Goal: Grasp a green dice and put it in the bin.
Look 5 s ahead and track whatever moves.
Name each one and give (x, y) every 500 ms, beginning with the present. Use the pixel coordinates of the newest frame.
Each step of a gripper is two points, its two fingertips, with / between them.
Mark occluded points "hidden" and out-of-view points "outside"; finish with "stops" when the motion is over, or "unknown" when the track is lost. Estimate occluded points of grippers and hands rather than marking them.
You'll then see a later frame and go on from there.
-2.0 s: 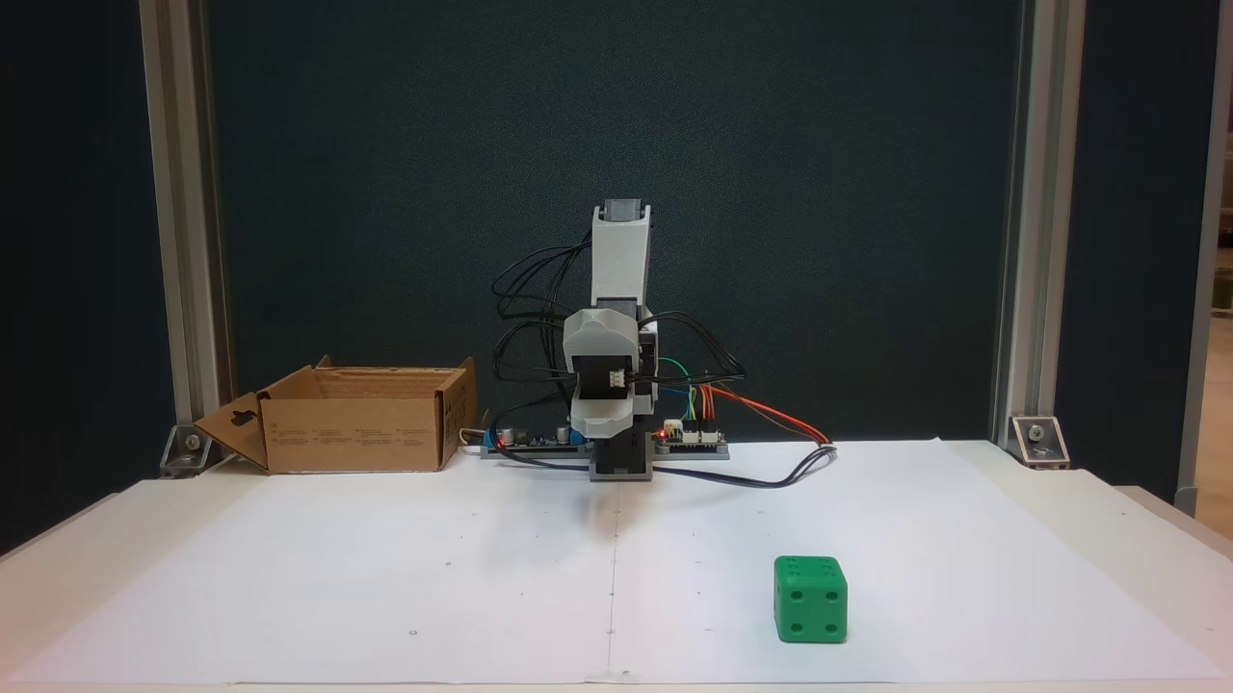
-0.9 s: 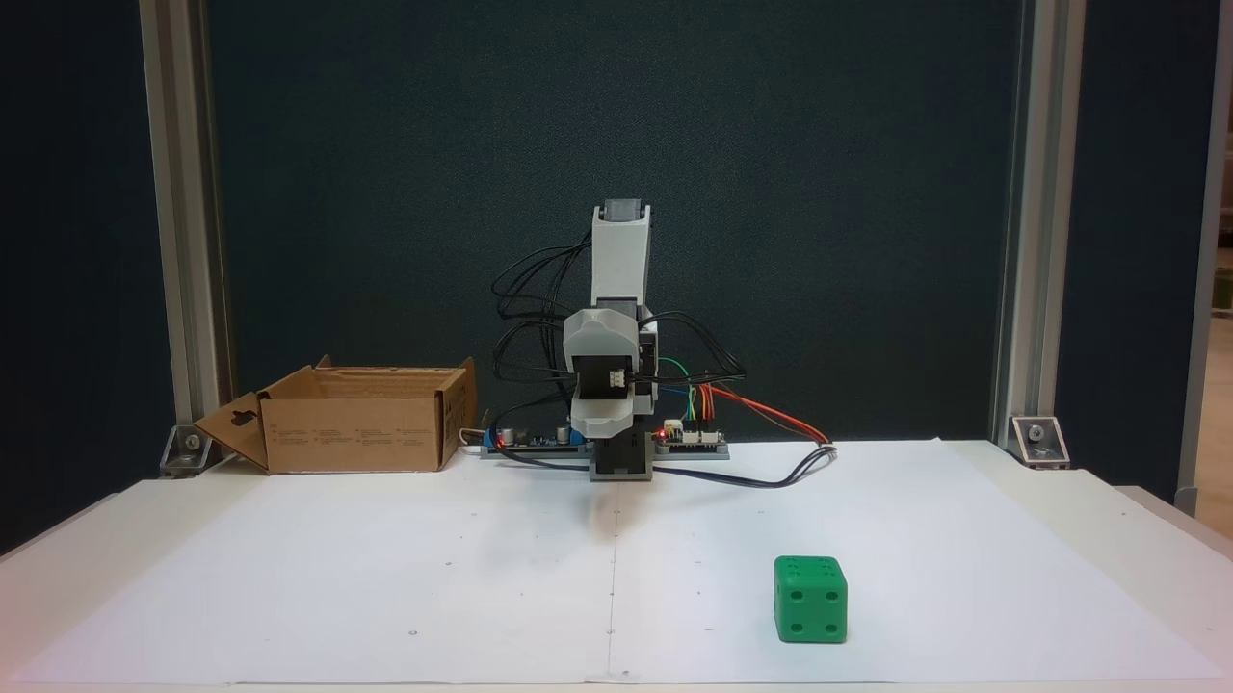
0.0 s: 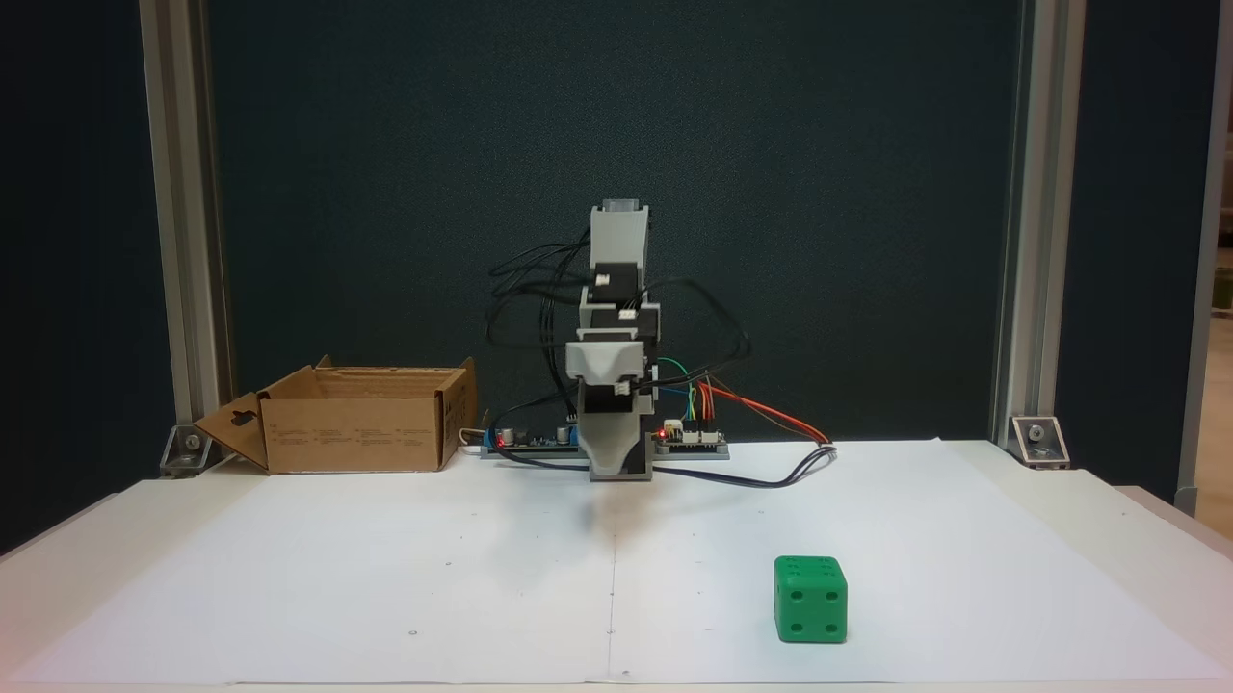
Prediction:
gripper: (608, 383)/(611, 449) (654, 377)/(650, 415) (661, 361)/(665, 361) (762, 357)/(757, 360) (823, 449)/(810, 436) (795, 483)/(795, 465) (817, 520)/(812, 497) (821, 570)/(816, 538) (837, 573)/(829, 544) (844, 614)/(835, 580) (837, 658)/(829, 613)

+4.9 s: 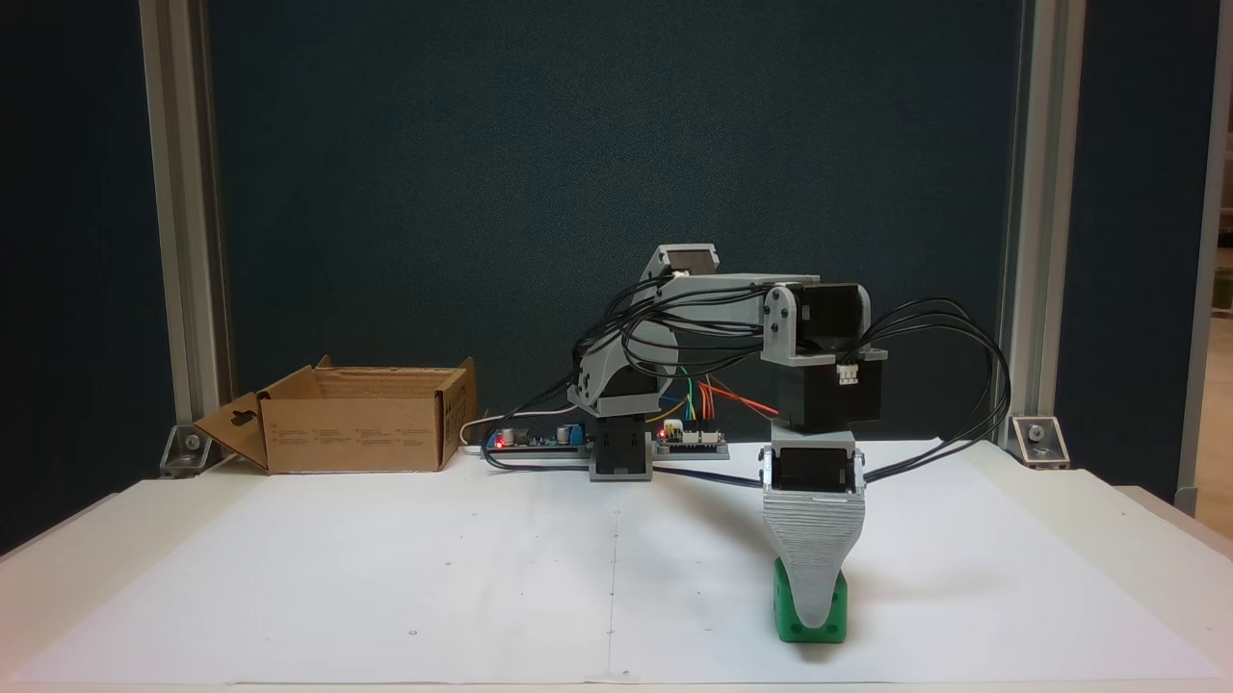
green dice: (811, 599) (811, 599) (811, 598) (810, 596) (802, 562) (796, 439) (612, 311) (406, 266) (376, 315) hidden hidden
gripper: (838, 654)/(830, 610) (827, 660)/(821, 614) (832, 664)/(825, 617) (831, 671)/(826, 633) (827, 660)/(824, 636) (813, 442)/(809, 435) (647, 369)/(665, 371) (334, 273)/(369, 289) (331, 318)/(363, 324) (340, 386)/(383, 386) (273, 330)/(338, 350)

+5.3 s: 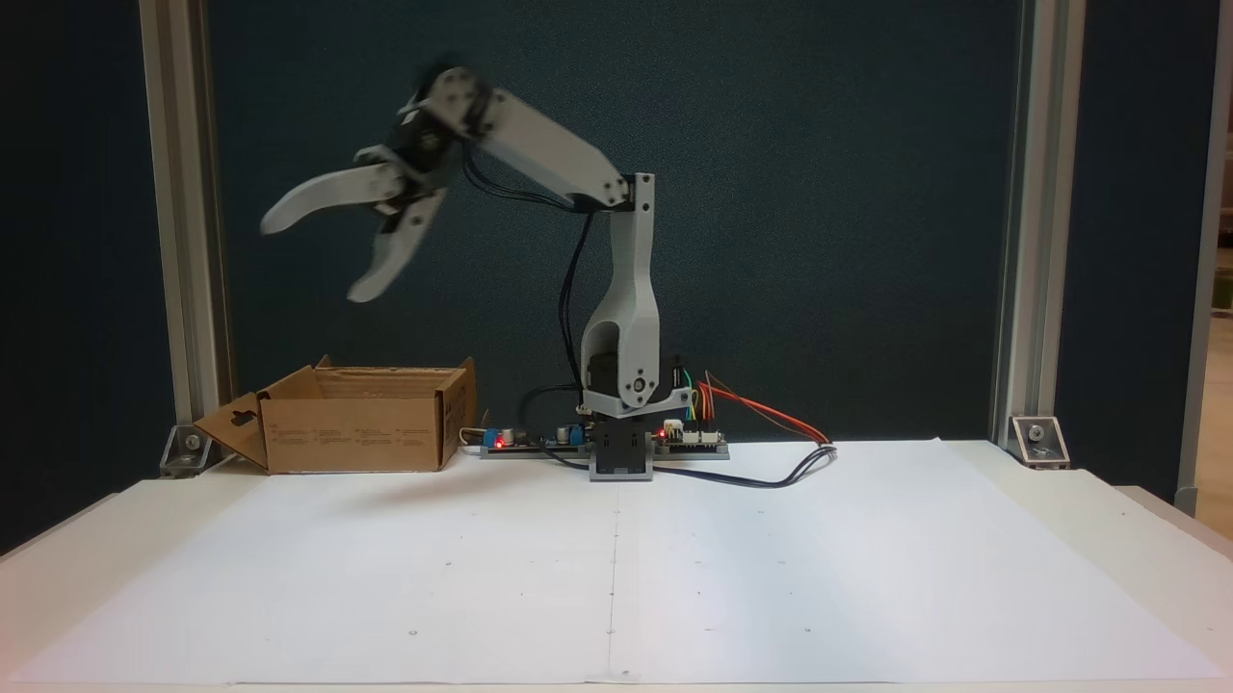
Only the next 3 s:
gripper: (242, 242)/(318, 287) (575, 260)/(590, 319) (660, 431)/(654, 472) (618, 392)/(623, 460) (618, 312)/(622, 396) (616, 277)/(621, 360) (616, 277)/(621, 360)

